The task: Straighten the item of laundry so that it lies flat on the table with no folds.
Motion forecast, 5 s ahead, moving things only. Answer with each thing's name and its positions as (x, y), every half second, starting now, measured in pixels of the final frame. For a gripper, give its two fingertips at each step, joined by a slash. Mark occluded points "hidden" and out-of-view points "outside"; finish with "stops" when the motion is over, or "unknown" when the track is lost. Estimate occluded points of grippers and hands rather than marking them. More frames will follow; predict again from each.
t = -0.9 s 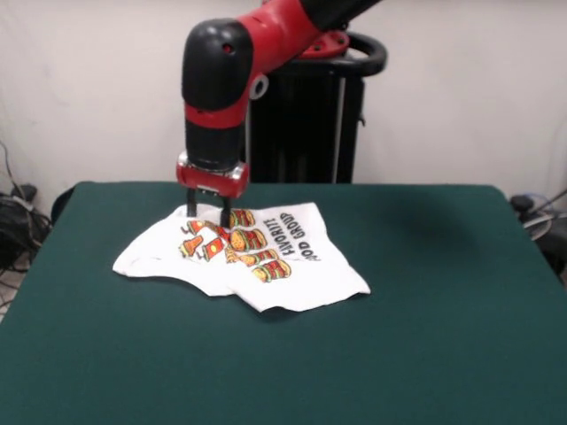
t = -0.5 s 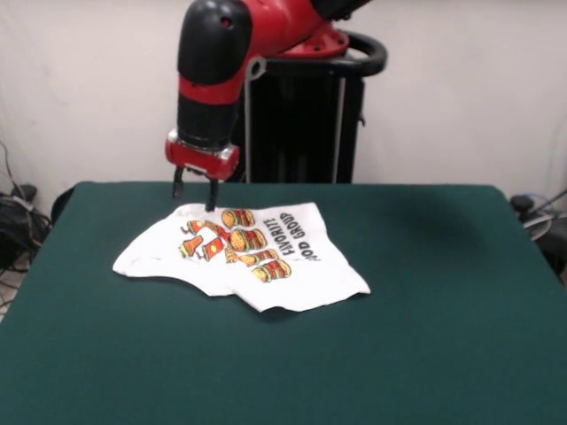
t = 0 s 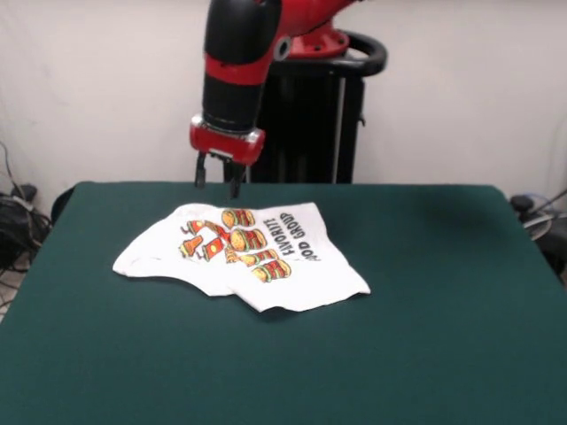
gripper: (228, 195)/(205, 189) (261, 204)/(236, 198) (262, 235)/(237, 227) (267, 252)/(243, 246) (267, 252)/(243, 247) (267, 252)/(244, 245) (268, 252)/(248, 240) (271, 251)/(253, 239) (271, 252)/(255, 240) (275, 253)/(261, 242) (282, 255)/(271, 242)

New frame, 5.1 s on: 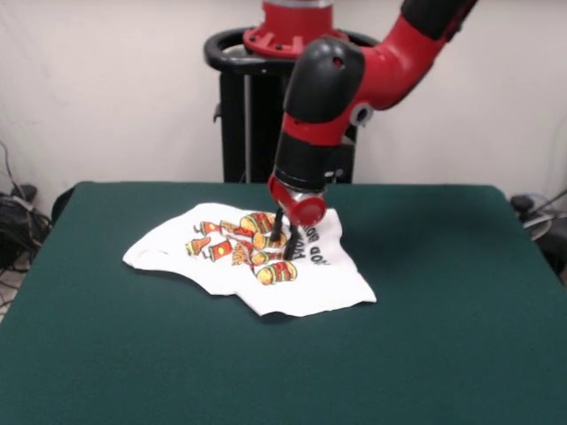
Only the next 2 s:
gripper: (283, 256)/(272, 243) (285, 259)/(275, 244) (303, 258)/(287, 243) (298, 261)/(281, 247) (274, 246)/(256, 236)

